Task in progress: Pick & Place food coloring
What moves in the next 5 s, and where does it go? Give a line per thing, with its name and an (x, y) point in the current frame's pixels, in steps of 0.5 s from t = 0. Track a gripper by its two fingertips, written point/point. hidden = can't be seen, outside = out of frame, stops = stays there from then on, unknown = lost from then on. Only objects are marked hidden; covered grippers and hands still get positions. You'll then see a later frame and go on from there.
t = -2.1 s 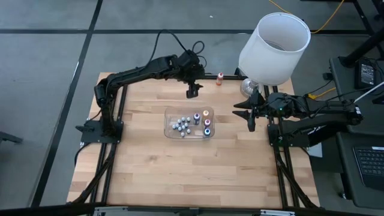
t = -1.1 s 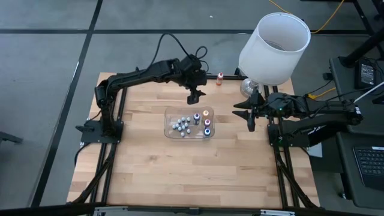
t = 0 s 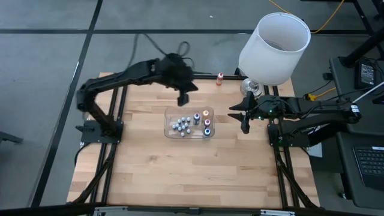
robot's left gripper: (199, 90)/(199, 90) (170, 103)/(170, 103) (155, 109)/(155, 109) (152, 113)/(152, 113) (154, 118)/(154, 119) stops
robot's right gripper: (228, 115)/(229, 109) (226, 113)/(227, 107) (226, 112)/(227, 106) (226, 112)/(227, 106) (226, 112)/(227, 106) (226, 112)/(227, 106) (225, 109)/(226, 103) (215, 103)/(217, 97) (204, 82)/(206, 76) (204, 76)/(207, 68) (210, 76)/(214, 68)

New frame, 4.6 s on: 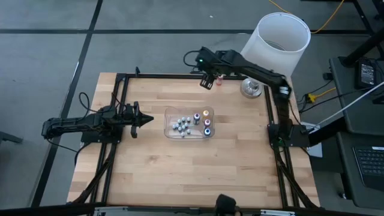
robot's right gripper: (206, 76)/(210, 68) (213, 77)/(217, 69) (217, 79)/(222, 71) (219, 84)/(223, 76) (218, 84)/(222, 76) (218, 82)/(221, 77) (215, 84)/(218, 79) (208, 85)/(211, 80) (203, 107)/(203, 100) (203, 123)/(201, 116) (199, 126)/(197, 120)

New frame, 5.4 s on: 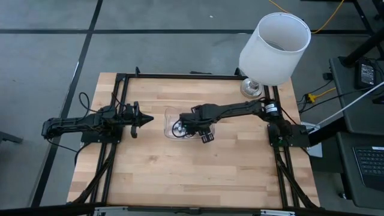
robot's right gripper: (201, 130)/(199, 124) (200, 130)/(198, 124) (201, 130)/(199, 122) (191, 120)/(189, 110) (196, 114)/(196, 112) (235, 116)/(235, 116) (255, 122)/(255, 122) (244, 128)/(244, 128) (240, 128)/(240, 128) stops

